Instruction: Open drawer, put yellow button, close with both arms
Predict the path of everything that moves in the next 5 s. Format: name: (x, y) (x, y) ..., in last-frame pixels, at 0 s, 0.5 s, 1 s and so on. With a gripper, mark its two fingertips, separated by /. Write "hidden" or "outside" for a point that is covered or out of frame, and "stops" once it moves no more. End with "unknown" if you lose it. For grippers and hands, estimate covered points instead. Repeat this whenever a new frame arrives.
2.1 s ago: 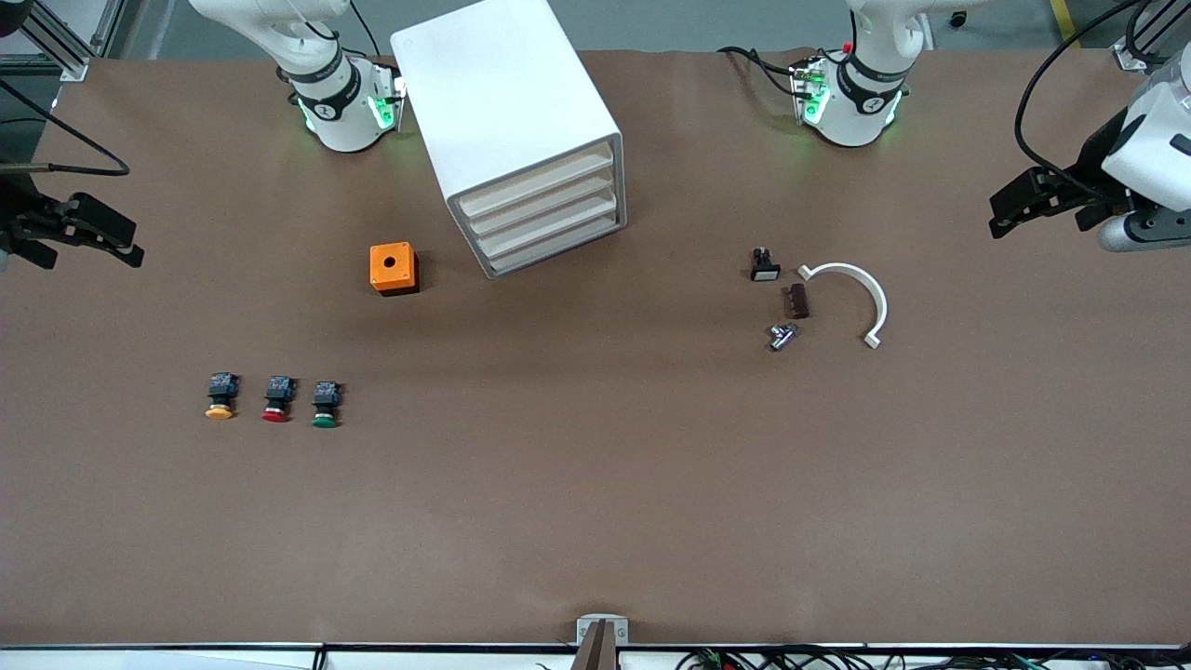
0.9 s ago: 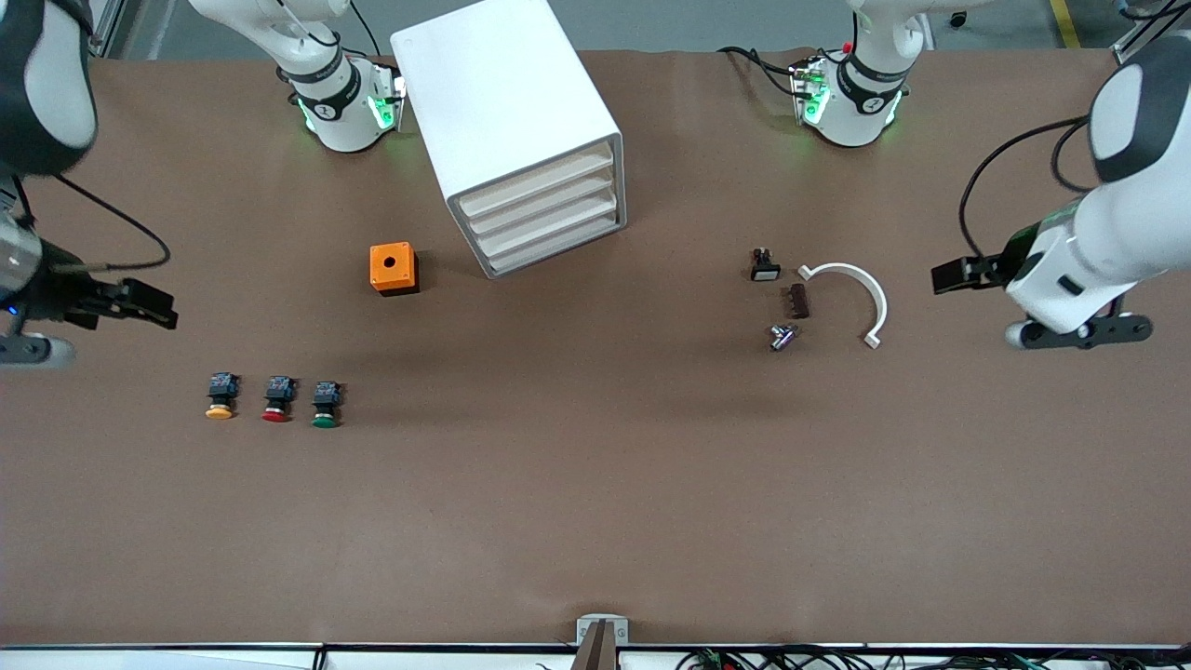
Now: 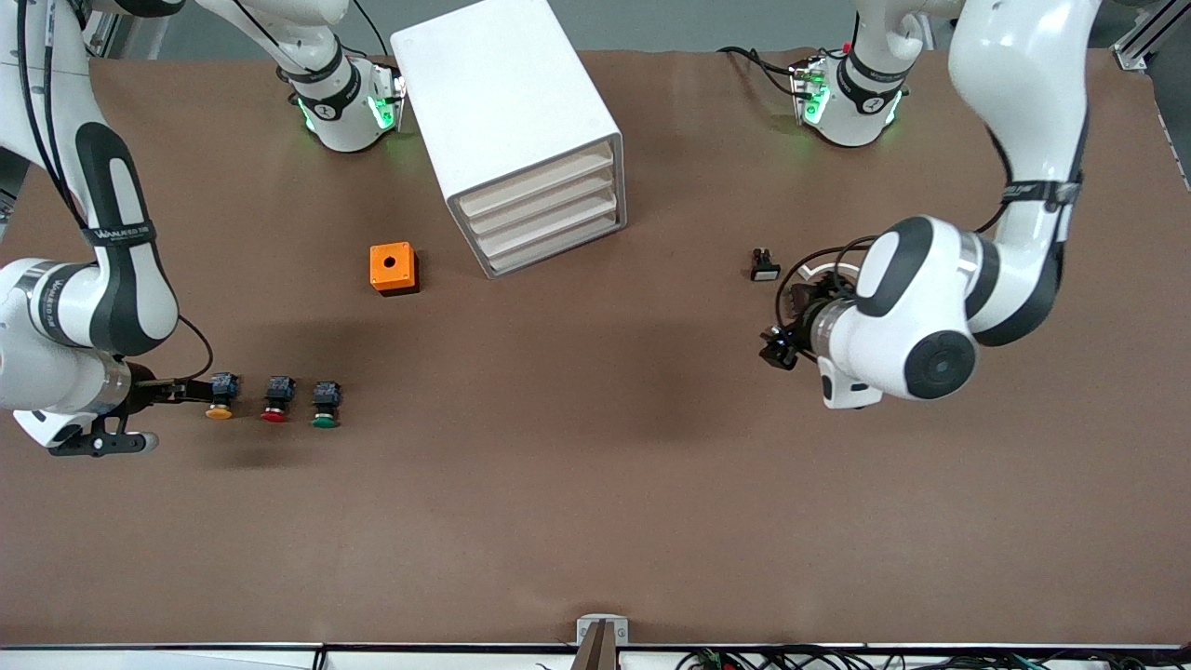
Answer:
yellow push button: (221, 395) (221, 395) (221, 395) (221, 395) (220, 394) (215, 387) (219, 355) (285, 317) (351, 279) (442, 232) (509, 213)
white cabinet drawer: (512, 115) (512, 115) (512, 115) (512, 115) (512, 115) (512, 115) (513, 118) (521, 137) (529, 157) (548, 191) (551, 205)
robot's left gripper: (767, 336)/(803, 291) (723, 330)/(748, 281) (652, 297)/(658, 245) (634, 289)/(640, 236) (594, 258)/(590, 209) (569, 229)/(560, 189) (550, 204)/(544, 175) (542, 184)/(540, 173) (552, 201)/(551, 194) (582, 250)/(582, 244) (607, 290)/(606, 262)
robot's right gripper: (152, 399)/(207, 397) (173, 398)/(224, 394) (190, 394)/(239, 391) (204, 392)/(228, 391) (207, 392)/(228, 390) (197, 384)/(219, 383) (198, 347)/(223, 349) (238, 301)/(264, 308) (337, 259)/(361, 272) (442, 210)/(461, 228) (512, 188)/(525, 209)

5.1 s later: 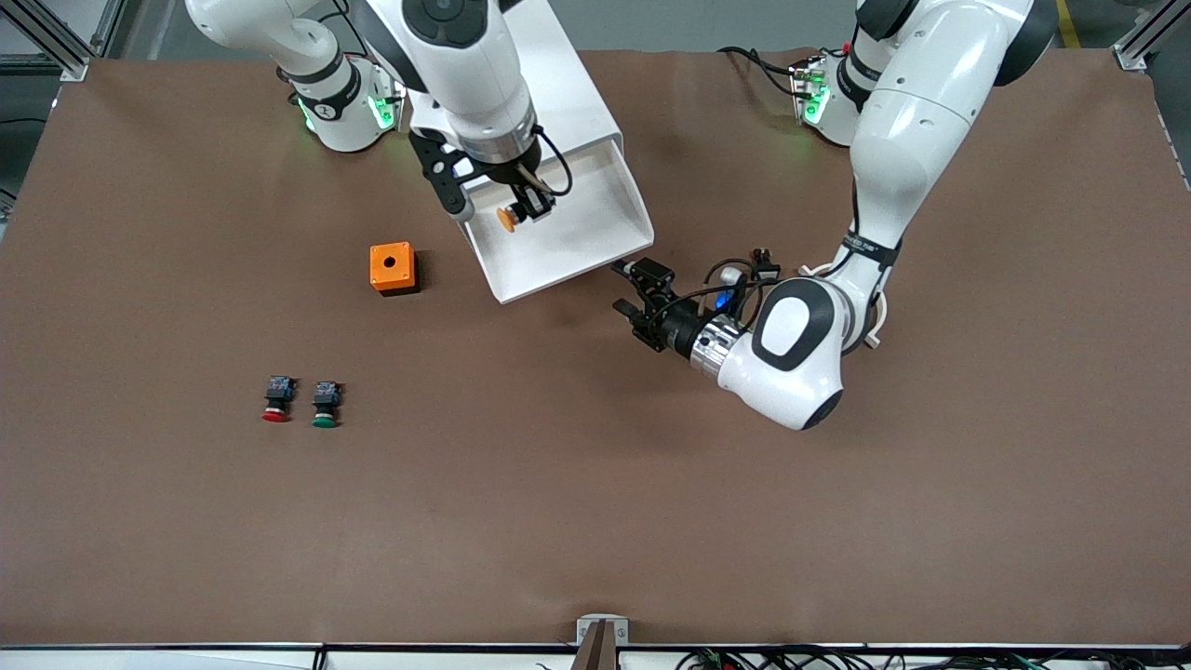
yellow push button: (523, 210) (545, 241) (553, 243) (556, 244) (556, 244) (558, 243) (551, 231) (537, 201) hidden hidden hidden
white cabinet drawer: (551, 207) (551, 207) (551, 207) (551, 207) (551, 207) (551, 207) (542, 194) (527, 158) (512, 117) stops
robot's left gripper: (615, 300)/(614, 266) (671, 354)/(679, 299) (740, 381)/(775, 336) (737, 366)/(789, 338) (661, 338)/(716, 320) (611, 309)/(663, 292) (577, 275)/(630, 261) (544, 231)/(596, 219) (522, 197)/(572, 180) (541, 232)/(590, 210) (659, 343)/(709, 316)
robot's right gripper: (525, 192)/(537, 213) (547, 223)/(557, 245) (553, 227)/(563, 248) (553, 215)/(570, 251) (523, 177)/(553, 228) (348, 150)/(406, 190) (193, 161)/(263, 175) (114, 194)/(186, 196) (79, 203)/(152, 203) (58, 201)/(133, 203) (49, 200)/(126, 201)

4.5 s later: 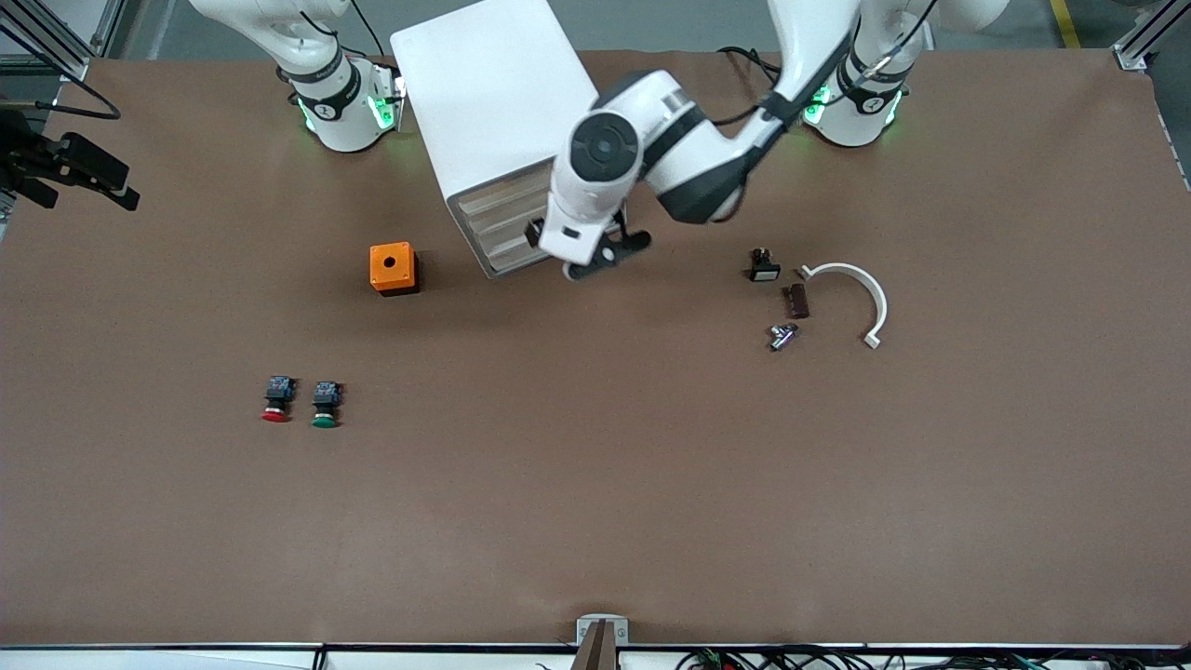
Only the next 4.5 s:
robot's left gripper: (546, 239)/(595, 217) (664, 347)/(715, 320) (789, 378)/(842, 344) (920, 326)/(985, 292) (973, 309)/(1036, 276) (977, 273)/(1051, 252) (991, 247)/(1071, 233) (992, 229)/(1070, 217) stops

